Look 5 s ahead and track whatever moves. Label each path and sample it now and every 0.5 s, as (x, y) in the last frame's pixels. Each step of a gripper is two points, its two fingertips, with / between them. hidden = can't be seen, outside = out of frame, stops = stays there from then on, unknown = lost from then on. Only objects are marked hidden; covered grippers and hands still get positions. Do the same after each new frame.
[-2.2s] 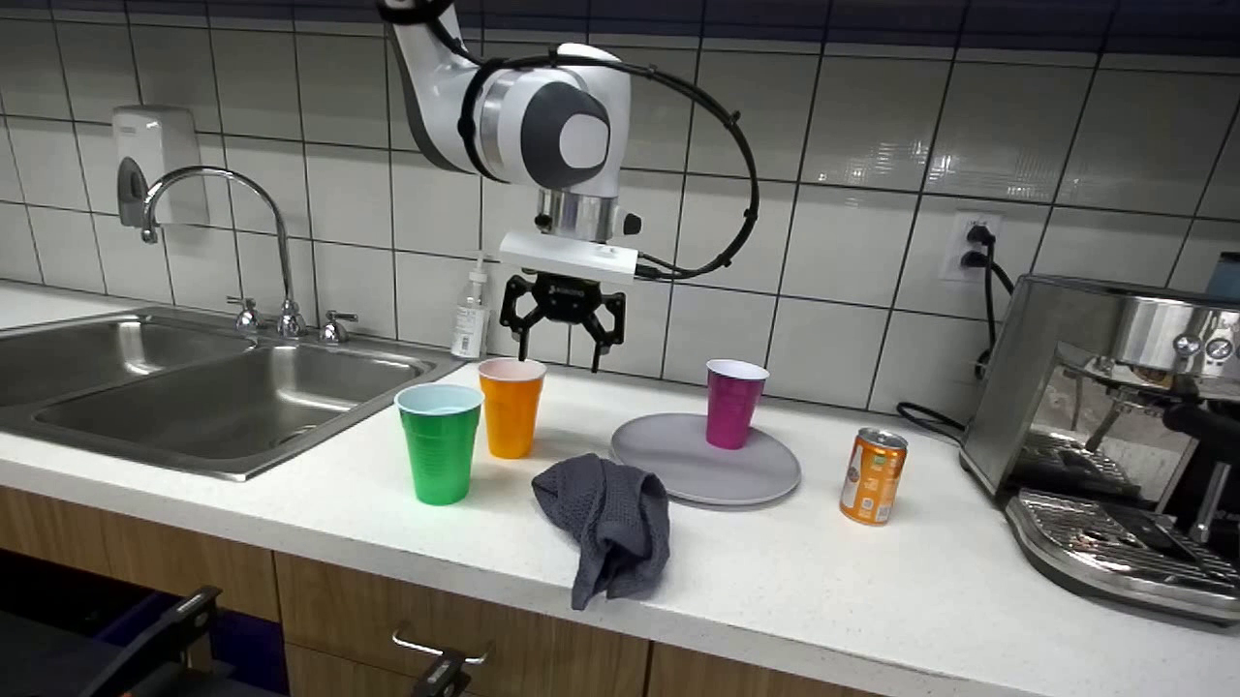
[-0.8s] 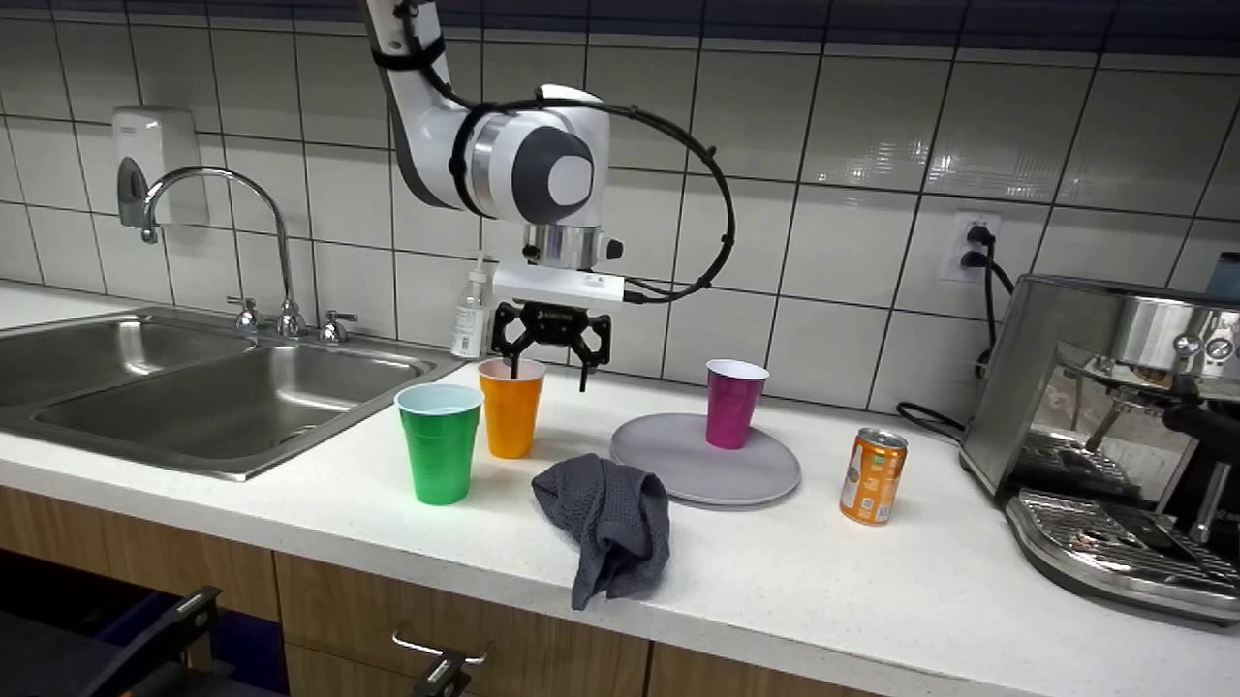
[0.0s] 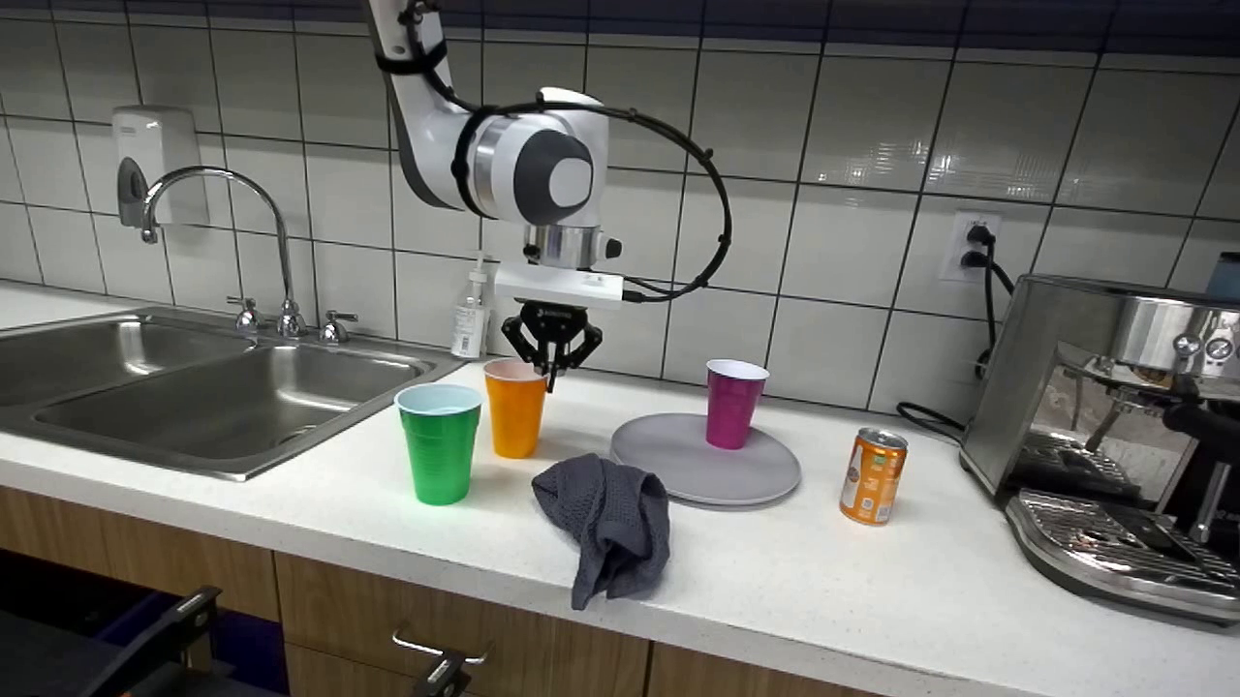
orange plastic cup: (515, 407) (517, 405) (522, 385) (541, 372) (566, 362) (591, 357) (616, 356) (640, 365) (649, 374) (657, 382) (664, 389)
gripper: (550, 391)/(545, 391) (549, 387)/(546, 387) (552, 370)/(549, 370) (571, 353)/(568, 352) (598, 347)/(594, 346) (623, 345)/(620, 344) (646, 346)/(642, 345) (670, 355)/(667, 354) (678, 365)/(675, 364) (684, 373)/(682, 372) (693, 384)/(690, 383)

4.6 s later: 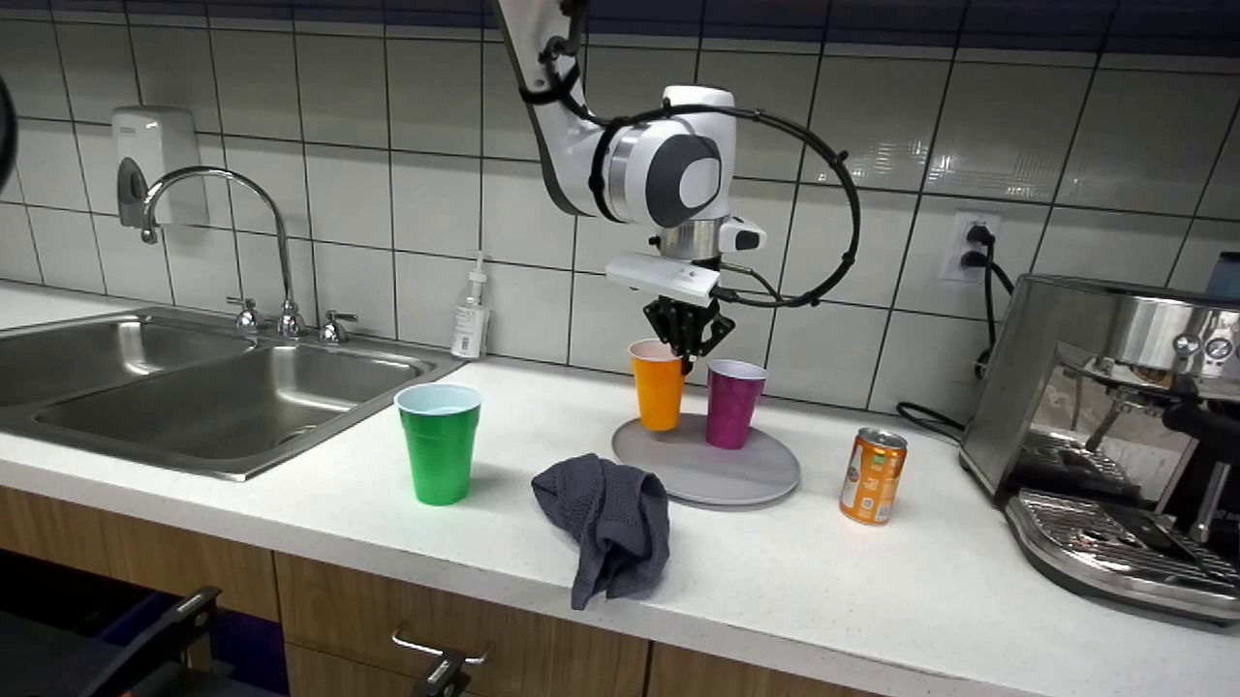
gripper: (686, 374)/(684, 373) (694, 385)/(691, 384) (699, 389)/(689, 386) (716, 389)/(674, 376) (723, 384)/(669, 369) (729, 373)/(674, 357) (721, 359)/(666, 343) (696, 353)/(638, 337) (667, 356)/(605, 340) (628, 358)/(560, 342) (587, 362)/(516, 346)

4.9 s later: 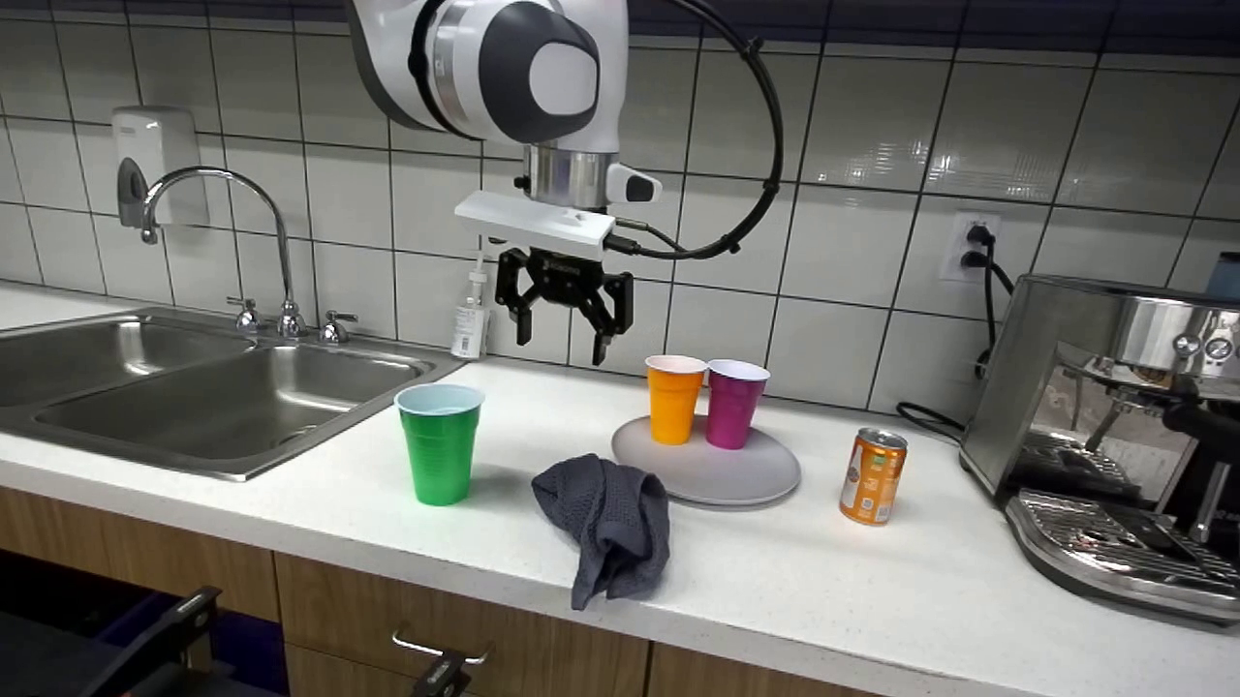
green plastic cup: (440, 441) (440, 441) (440, 441) (440, 441) (440, 441) (440, 441) (440, 441) (440, 441) (448, 440) (458, 441) (466, 433)
gripper: (598, 361)/(528, 345) (559, 367)/(485, 351) (533, 382)/(455, 367) (527, 394)/(447, 379) (525, 408)/(444, 394) (528, 415)/(448, 402) (533, 419)/(455, 407) (537, 426)/(458, 416) (517, 434)/(479, 429) (501, 426)/(496, 425) (504, 415)/(500, 415)

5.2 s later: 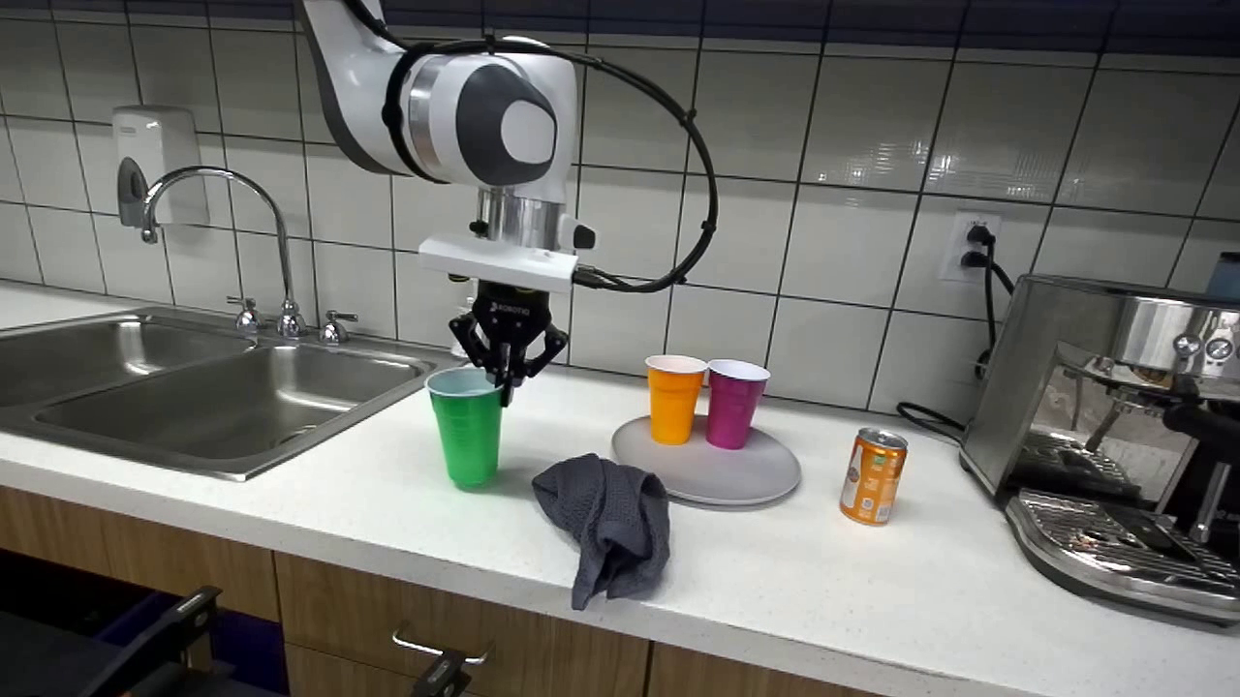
green plastic cup: (469, 426) (487, 386) (528, 375) (569, 367) (596, 376) (622, 386) (647, 395) (670, 402) (687, 410) (693, 418) (699, 425)
gripper: (506, 405)/(501, 405) (522, 372)/(518, 371) (563, 352)/(559, 351) (602, 355)/(599, 354) (634, 365)/(630, 364) (655, 375)/(652, 374) (680, 384)/(676, 383) (701, 391)/(697, 390) (719, 401)/(715, 399) (723, 410)/(719, 409) (725, 413)/(721, 412)

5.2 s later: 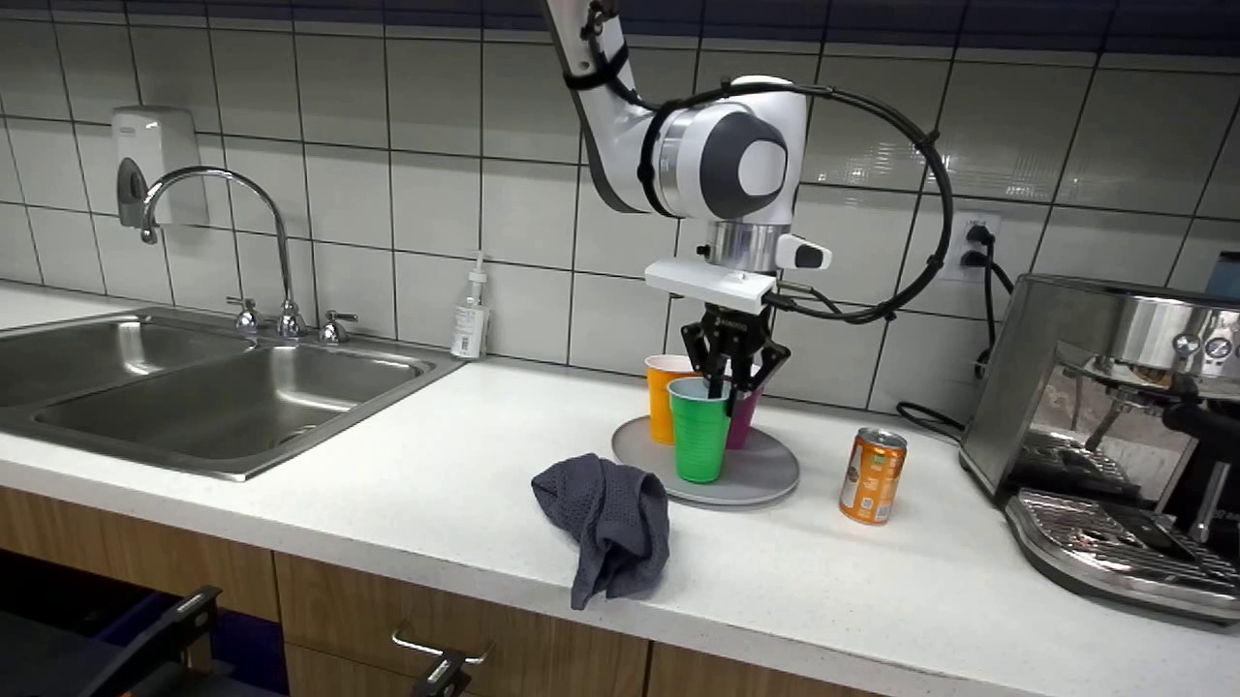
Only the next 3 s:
gripper: (733, 416)/(715, 410) (756, 413)/(703, 395) (768, 401)/(706, 380) (761, 381)/(698, 361) (720, 372)/(656, 353) (676, 368)/(609, 352) (634, 364)/(563, 352)

